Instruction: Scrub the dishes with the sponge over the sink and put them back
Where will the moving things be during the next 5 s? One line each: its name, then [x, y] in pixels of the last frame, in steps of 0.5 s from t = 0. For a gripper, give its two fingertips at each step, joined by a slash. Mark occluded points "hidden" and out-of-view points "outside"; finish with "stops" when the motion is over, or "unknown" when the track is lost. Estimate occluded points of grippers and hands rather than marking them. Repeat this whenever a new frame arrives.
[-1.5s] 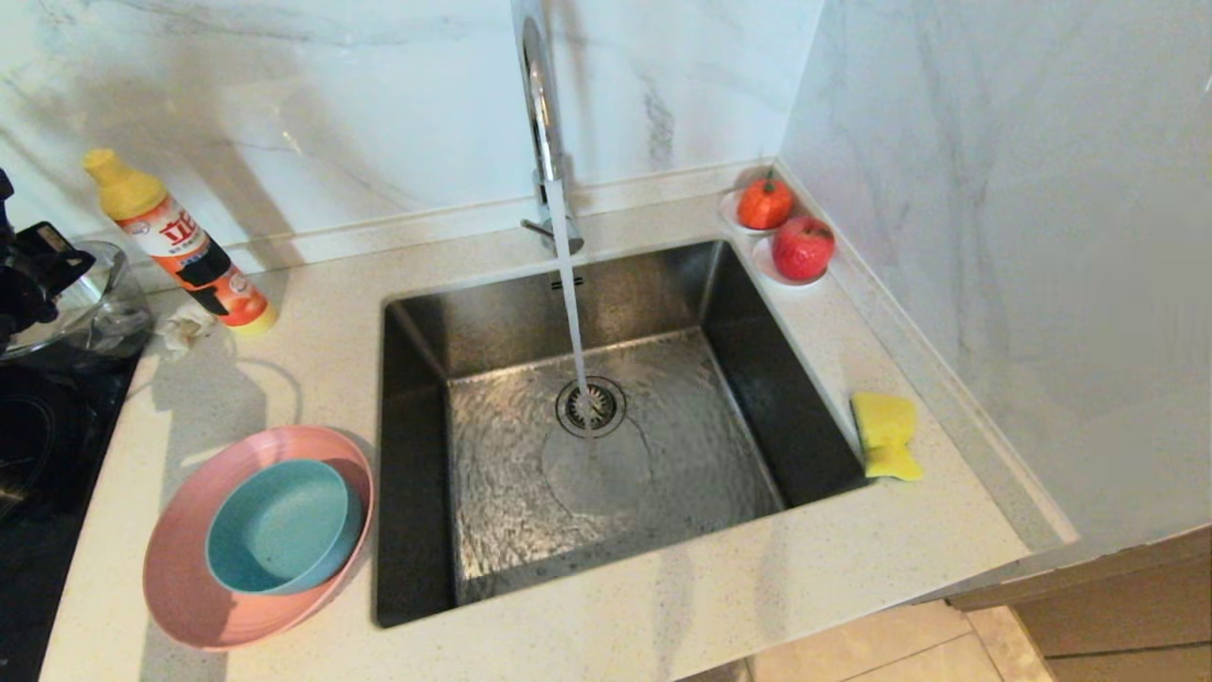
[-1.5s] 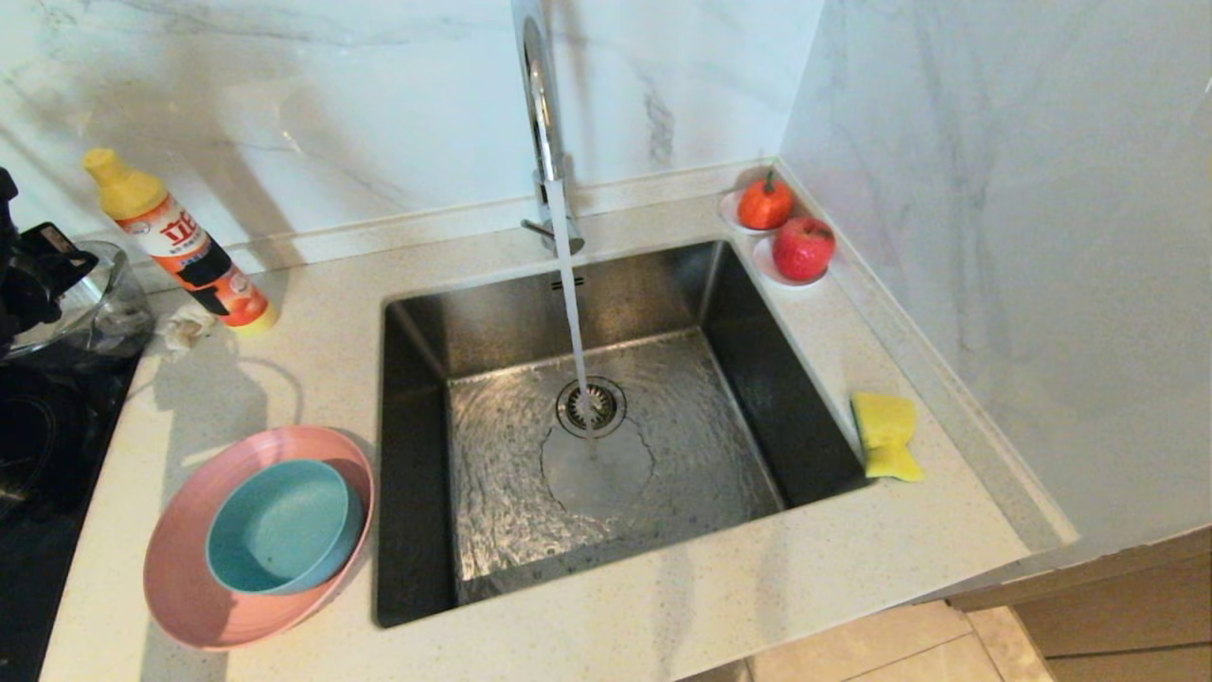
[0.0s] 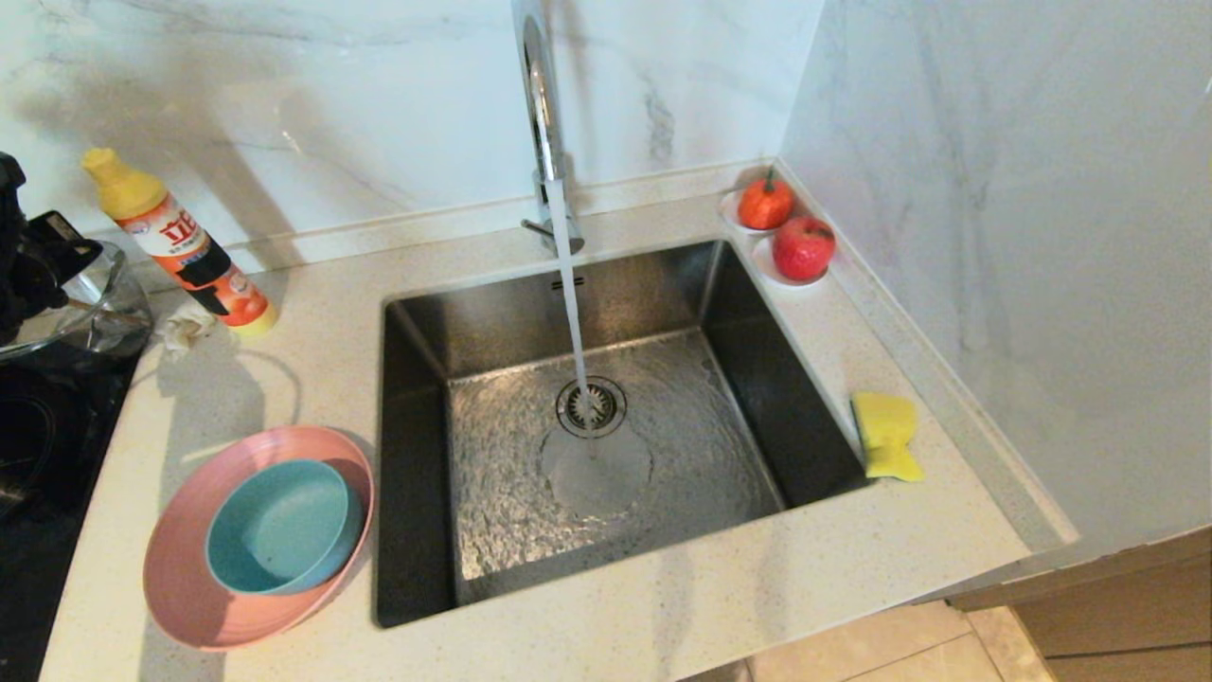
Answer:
robot's left gripper: outside/[61, 234] outside/[2, 150] outside outside outside outside outside stops

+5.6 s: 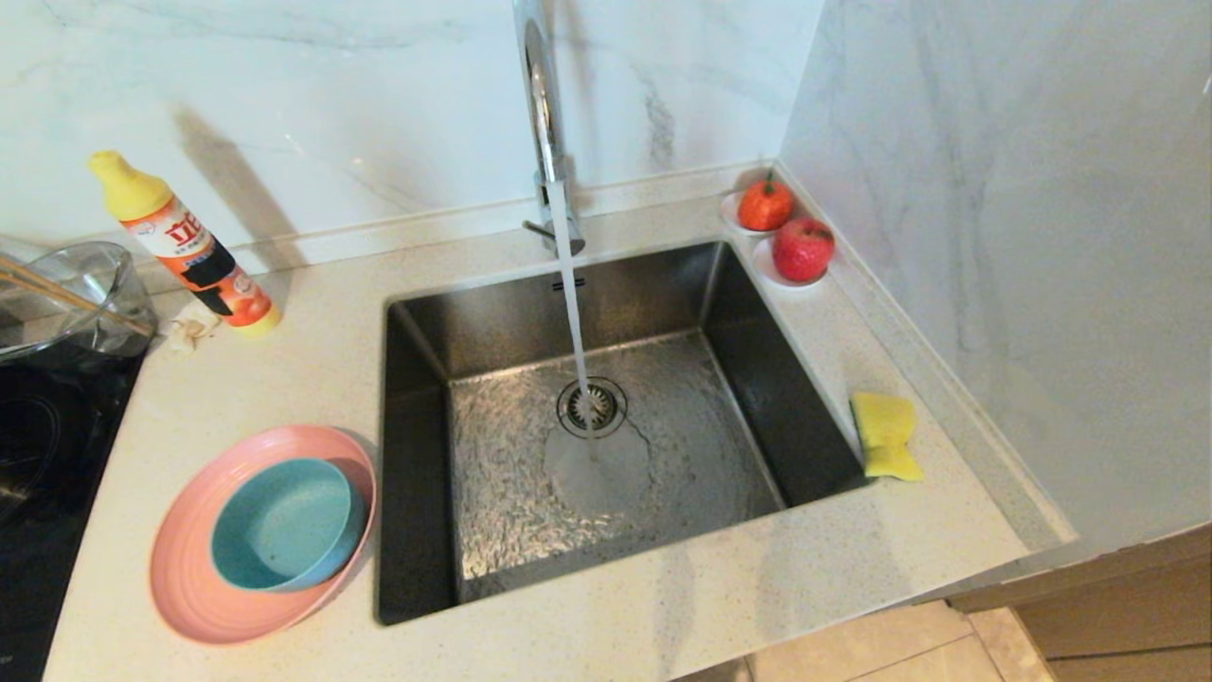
robot's right gripper: outside [1083, 411]/[1085, 411] [982, 429]/[984, 428] [936, 444]/[952, 442] [890, 450]/[958, 453] [865, 455]/[951, 463] [852, 453]/[943, 463] [847, 454]/[941, 462] [844, 450]/[936, 456] [841, 449]/[933, 454] [854, 448]/[918, 452]

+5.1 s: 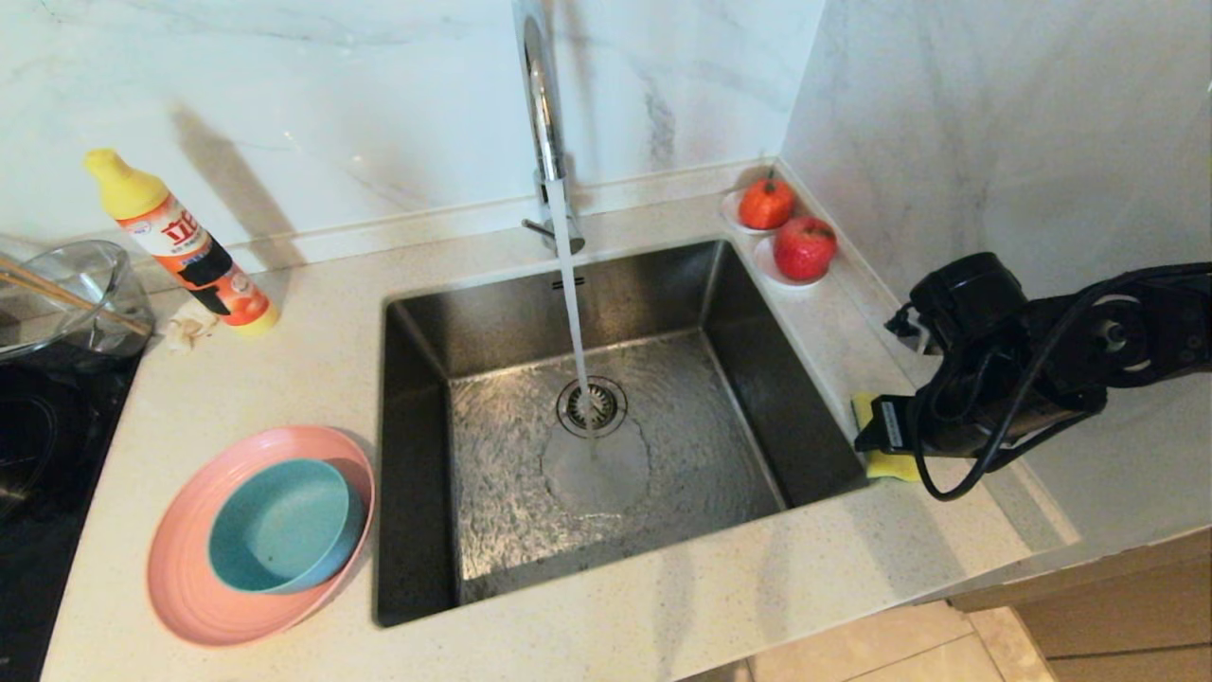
yellow and green sponge: [884, 436] [890, 436] [917, 458] [945, 482] [964, 533] [945, 584] [899, 594] [876, 592] [863, 567] [855, 549] [848, 535]
robot's left gripper: outside outside outside outside outside outside outside outside outside outside [123, 414]/[182, 414]
robot's right gripper: [857, 448]/[914, 451] [885, 448]/[887, 449] [905, 429]/[907, 429] [929, 462]/[932, 461] [980, 568]/[981, 566] [956, 620]/[957, 617] [896, 621]/[898, 619] [878, 623]/[880, 621] [864, 595]/[866, 593] [859, 581]/[862, 578] [848, 566]/[850, 563]

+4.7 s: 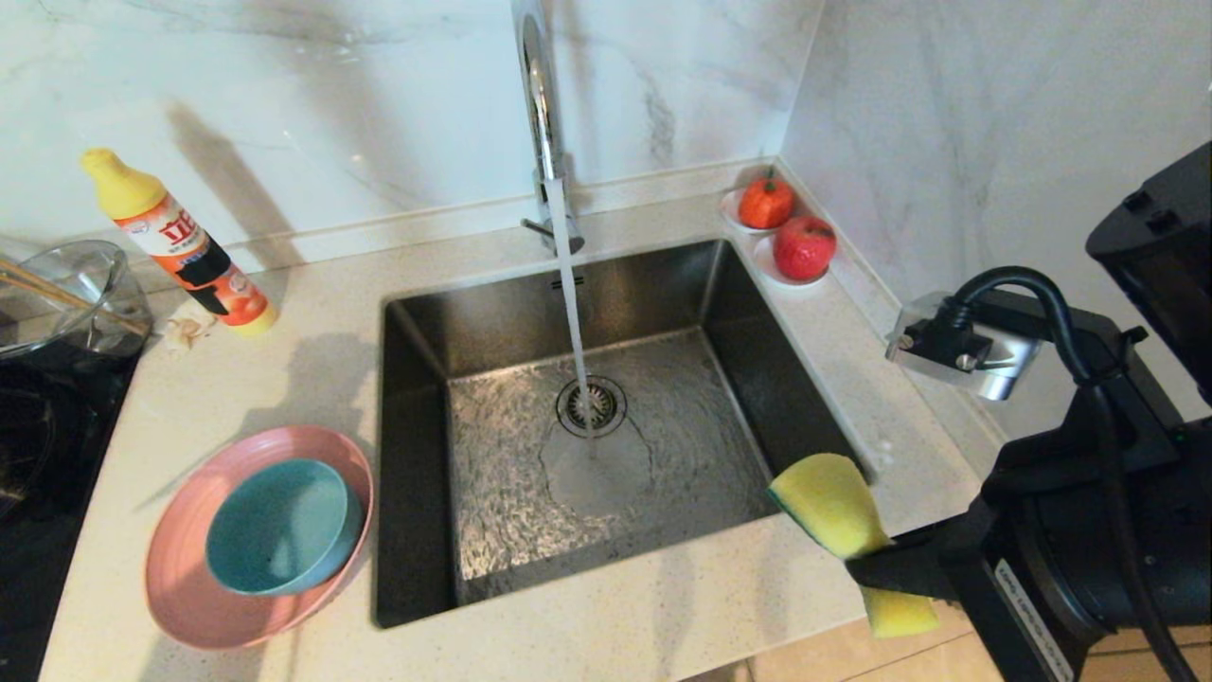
yellow and green sponge: [854, 546] [846, 530] [851, 518] [856, 509] [856, 509] [854, 513] [853, 515] [852, 512] [850, 510] [855, 516] [869, 519]
robot's left gripper: [39, 401]/[41, 401] [133, 418]/[213, 417] [149, 430]/[262, 421] [174, 457]/[290, 438] [177, 446]/[291, 418] [160, 444]/[274, 413] [153, 449]/[270, 416] [145, 490]/[266, 457] [161, 499]/[279, 467] [158, 459]/[275, 424] [105, 484]/[239, 448]
robot's right gripper: [857, 579]/[859, 576] [842, 560]/[844, 558] [860, 549]/[862, 547] [860, 538]/[862, 537] [860, 540]/[862, 538] [858, 543]/[860, 541] [854, 544]/[857, 543] [855, 542]/[858, 540] [852, 540]/[855, 538] [858, 544]/[860, 543] [871, 548]/[873, 547]

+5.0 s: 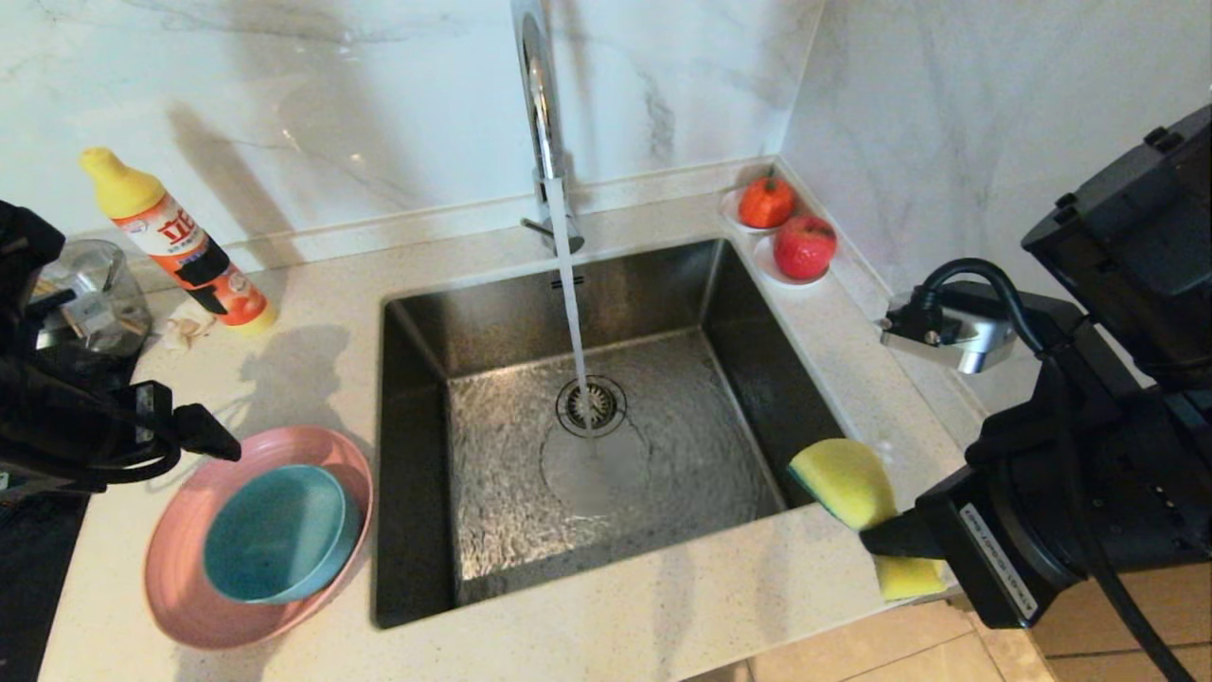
blue bowl: [280, 534] [280, 534] [280, 534] [280, 534] [280, 534] [276, 530] [264, 517] [244, 476] [215, 403] [186, 331] [301, 314]
robot's left gripper: [105, 484]/[239, 448] [97, 552]/[236, 523] [112, 550]/[245, 520] [130, 546]/[257, 515] [145, 552]/[268, 518] [176, 542]/[243, 523] [211, 536]/[213, 535] [192, 518]/[195, 517] [129, 458]/[132, 457] [106, 353]/[109, 352] [257, 338]/[259, 337]
robot's right gripper: [871, 548]/[873, 547] [871, 547]/[874, 545] [870, 545]/[872, 543] [864, 544]/[867, 542] [869, 544]/[871, 542] [872, 544]/[875, 542] [876, 542]/[878, 540] [877, 543]/[880, 542] [892, 552]/[895, 550] [895, 554]/[897, 552] [894, 541]/[896, 539]

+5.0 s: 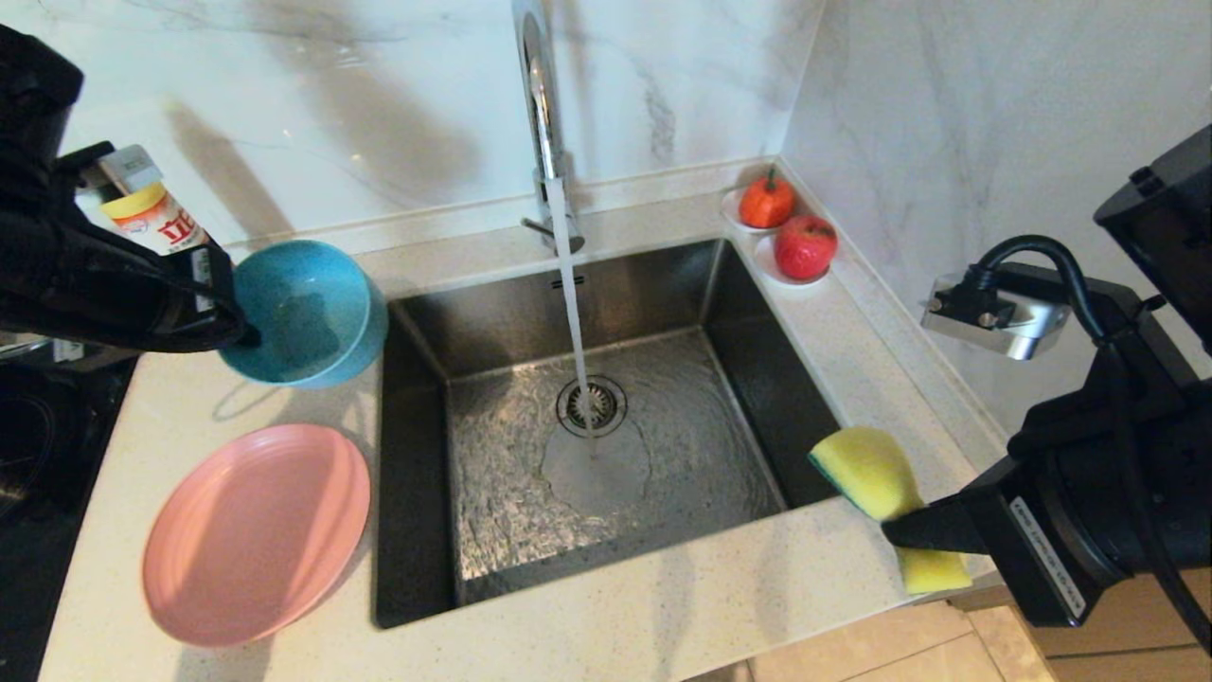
yellow and green sponge: [890, 511] [892, 508] [892, 508] [891, 506] [891, 504] [893, 502] [905, 505] [917, 507] [925, 511] [930, 519] [932, 521]
blue bowl: [301, 314] [446, 333] [513, 333] [530, 343] [547, 352] [554, 359] [521, 357] [489, 354] [458, 309] [428, 228] [411, 160]
robot's left gripper: [257, 338]/[259, 337] [402, 357]/[404, 356] [472, 357]/[474, 356] [497, 358]/[498, 357] [518, 370]/[520, 369] [519, 380]/[521, 380] [516, 384]/[518, 383] [448, 397]/[450, 397] [391, 314]/[393, 313] [368, 232]/[370, 232] [369, 177]/[371, 177]
robot's right gripper: [894, 541]/[896, 539] [895, 537]/[898, 535] [894, 537]/[896, 536] [884, 531]/[886, 529] [894, 531]/[896, 529] [894, 530]/[896, 529] [897, 532]/[900, 530] [913, 531]/[915, 530] [938, 531]/[940, 529] [937, 545]/[939, 543] [932, 549]/[934, 548]

